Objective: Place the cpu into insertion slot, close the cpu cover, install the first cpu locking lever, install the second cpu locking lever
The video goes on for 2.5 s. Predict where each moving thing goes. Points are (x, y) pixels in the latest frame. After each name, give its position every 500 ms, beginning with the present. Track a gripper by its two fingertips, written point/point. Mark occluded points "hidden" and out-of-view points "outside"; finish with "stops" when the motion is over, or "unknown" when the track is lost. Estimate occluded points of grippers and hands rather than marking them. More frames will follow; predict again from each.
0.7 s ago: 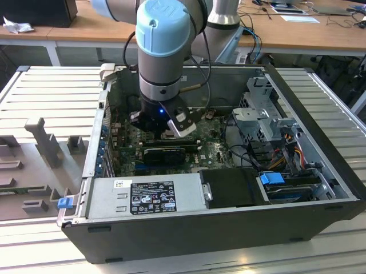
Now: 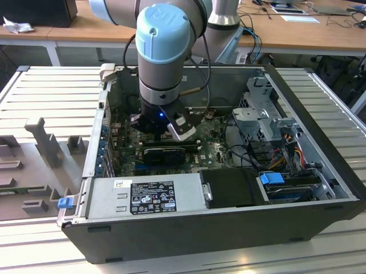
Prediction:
gripper: (157, 138)/(157, 138) (157, 138)/(157, 138) (157, 139)/(157, 139) (157, 136)/(156, 136) (157, 132)/(156, 132) (157, 127)/(156, 127)

